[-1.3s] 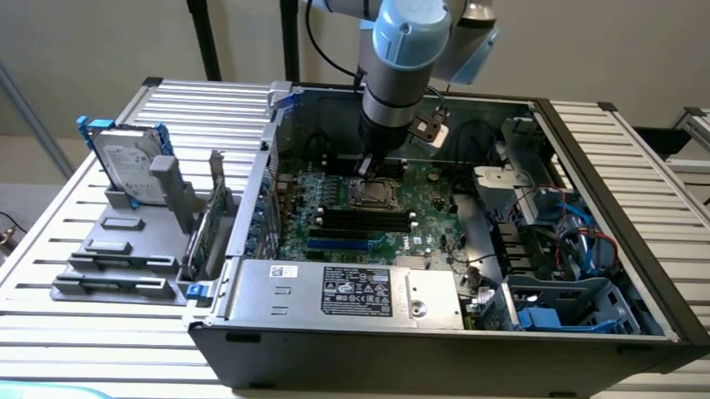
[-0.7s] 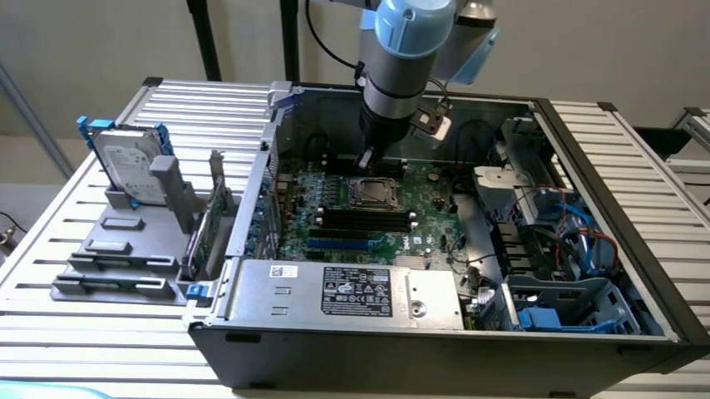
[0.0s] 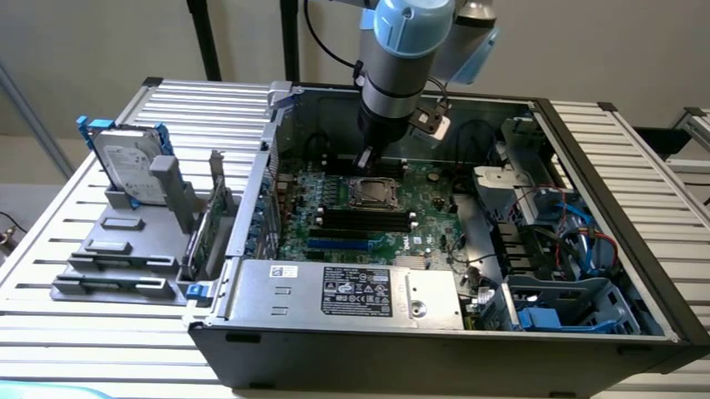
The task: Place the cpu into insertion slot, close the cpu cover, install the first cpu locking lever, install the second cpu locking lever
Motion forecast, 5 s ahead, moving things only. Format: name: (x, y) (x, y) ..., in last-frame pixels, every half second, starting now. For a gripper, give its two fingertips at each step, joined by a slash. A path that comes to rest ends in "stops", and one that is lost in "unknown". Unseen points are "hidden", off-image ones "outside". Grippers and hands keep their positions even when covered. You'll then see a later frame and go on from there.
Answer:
gripper: (369, 173)/(369, 172) (369, 173)/(369, 172) (369, 173)/(369, 172) (369, 174)/(369, 173) (369, 175)/(369, 175) (369, 175)/(370, 174) (367, 175)/(367, 175) (364, 176)/(364, 176) (361, 180)/(361, 180) (358, 186)/(358, 186) (351, 189)/(351, 189)

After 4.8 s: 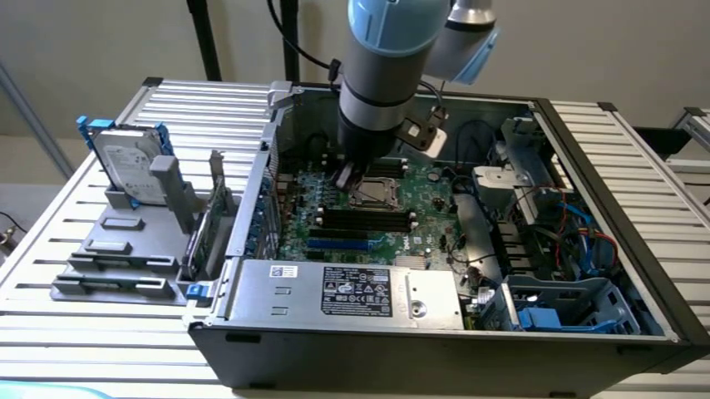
gripper: (354, 188)/(354, 188) (348, 190)/(348, 190) (349, 188)/(349, 188) (351, 189)/(352, 189) (351, 193)/(351, 192) (347, 196)/(347, 195) (344, 198)/(344, 197) (345, 199)/(345, 199) stops

